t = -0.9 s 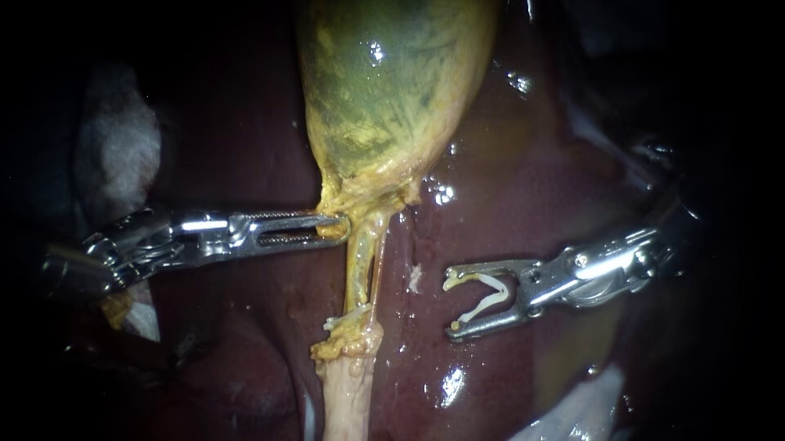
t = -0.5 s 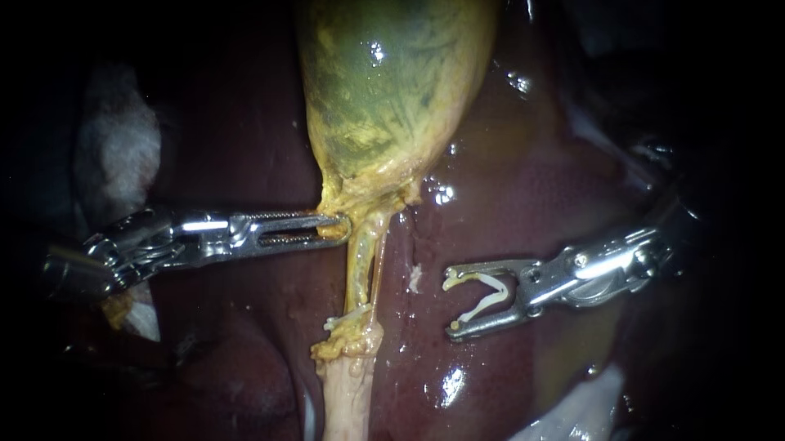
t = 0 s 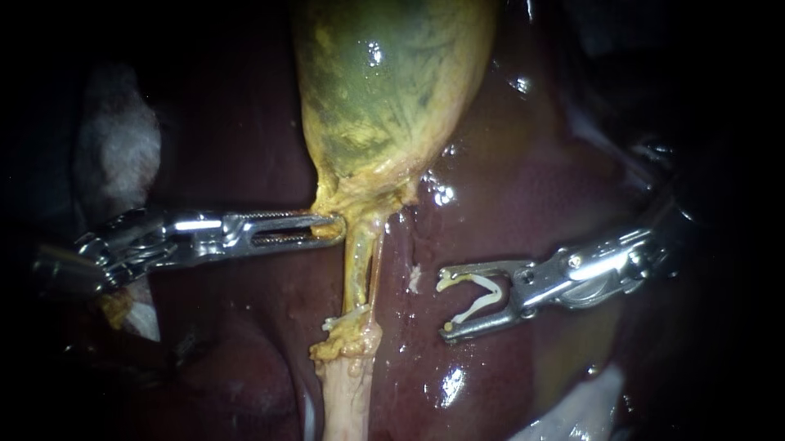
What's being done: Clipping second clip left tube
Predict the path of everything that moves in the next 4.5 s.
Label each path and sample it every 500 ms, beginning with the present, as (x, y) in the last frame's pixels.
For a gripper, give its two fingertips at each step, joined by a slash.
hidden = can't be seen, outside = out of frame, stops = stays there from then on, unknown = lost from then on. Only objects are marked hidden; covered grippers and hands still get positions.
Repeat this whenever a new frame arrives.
white surgical clip: (472, 299) (453, 301) (387, 296) (356, 285) (369, 281) (356, 285) (343, 291) (335, 295) (332, 300) (332, 303)
green gallbladder: (391, 92) (372, 87) stops
yellow cystic duct: (357, 268) (334, 261) stops
left gripper: (345, 228)/(337, 220) (310, 208)/(303, 198) (308, 207)/(301, 198) (308, 208)/(300, 198) (310, 209)/(303, 200) stops
right gripper: (439, 272)/(443, 338) (422, 273)/(424, 339) (366, 272)/(351, 326) (336, 266)/(319, 307) (353, 265)/(334, 303) (340, 272)/(321, 306) (327, 280)/(311, 310) (319, 285)/(303, 315) (312, 295)/(303, 313) (309, 301)/(305, 311)

